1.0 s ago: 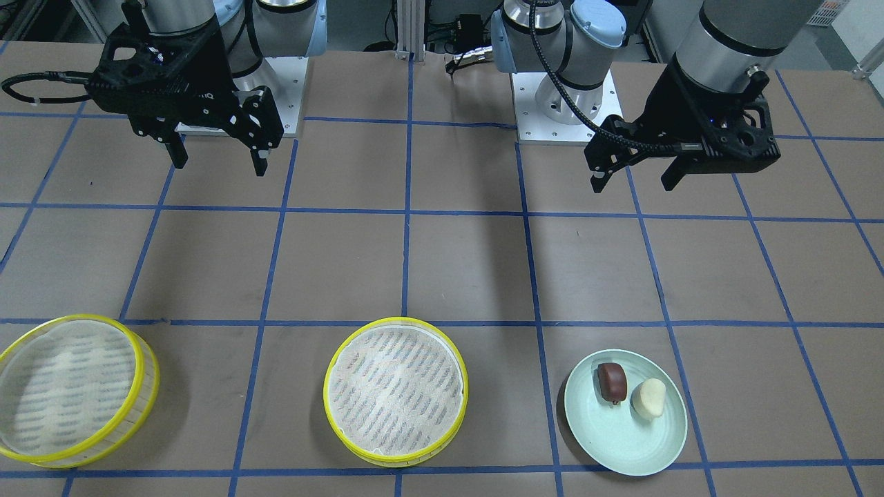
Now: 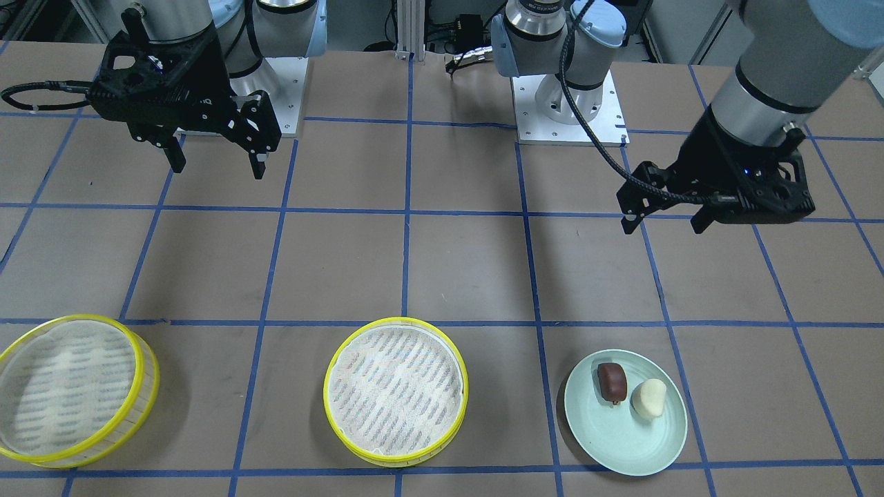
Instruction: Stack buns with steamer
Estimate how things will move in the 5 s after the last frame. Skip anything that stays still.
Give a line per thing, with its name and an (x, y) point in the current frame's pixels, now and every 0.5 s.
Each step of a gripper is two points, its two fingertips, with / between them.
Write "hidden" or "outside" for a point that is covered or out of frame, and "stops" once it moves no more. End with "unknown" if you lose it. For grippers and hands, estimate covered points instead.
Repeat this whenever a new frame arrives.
yellow-rimmed steamer tray: (75, 391) (75, 391) (75, 391) (76, 388) (78, 383) (81, 378) (80, 369) (122, 348) (193, 330) (259, 345) (324, 360)
white bun: (649, 399) (649, 399) (649, 399) (650, 404) (653, 414) (655, 424) (561, 427) hidden hidden hidden hidden
robot's left gripper: (690, 231)/(627, 232) (717, 313)/(655, 310) (708, 390)/(650, 384) (680, 410)/(632, 403) (660, 413)/(643, 410) (646, 428)/(637, 429) (520, 432)/(515, 432) (422, 400)/(417, 401) (434, 388)/(390, 395) (483, 395)/(429, 400) (613, 389)/(557, 394)
robot's right gripper: (256, 177)/(183, 172) (154, 212)/(79, 209) (42, 290)/outside (24, 357)/outside (21, 382)/outside (5, 384)/outside outside (56, 329)/(50, 329) (111, 312)/(105, 312) (153, 313)/(147, 312) (245, 333)/(239, 331)

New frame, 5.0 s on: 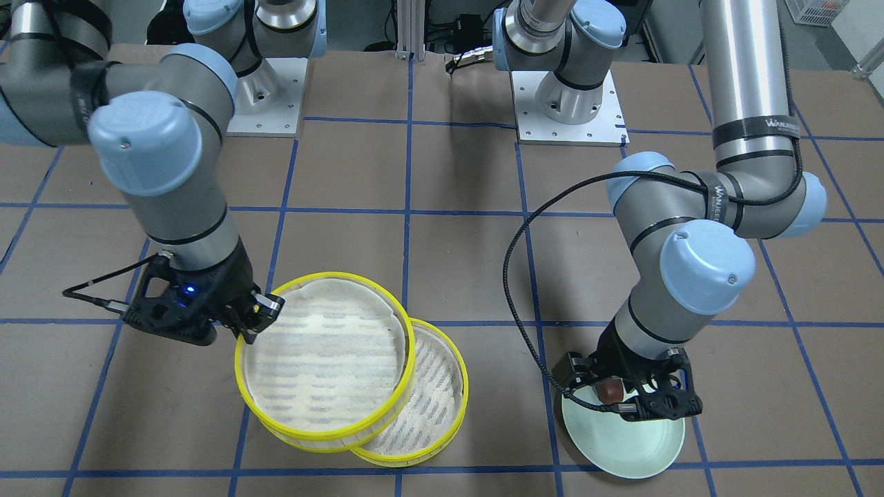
yellow-rimmed steamer tray: (326, 360) (363, 369) (389, 376) stops
brown bun: (606, 385) (606, 385) (609, 387) (596, 389) (565, 384) (534, 380) (471, 375) (433, 377) (413, 378) stops
robot's left gripper: (615, 389)/(559, 394) (637, 376)/(586, 382) (627, 375)/(587, 381) (616, 392)/(606, 394) (609, 387)/(601, 390) (526, 372)/(521, 374) (442, 362)/(437, 364) (438, 359)/(406, 372) (454, 349)/(402, 365) (559, 330)/(501, 341) (658, 267)/(592, 274)
robot's right gripper: (247, 334)/(242, 333) (308, 351)/(303, 350) (322, 354)/(317, 352) (323, 354)/(319, 353) (329, 351)/(324, 350) (333, 352)/(319, 348) (344, 349)/(290, 335) (287, 292)/(222, 281) (261, 196)/(189, 190) (260, 134)/(185, 132) (262, 123)/(189, 121)

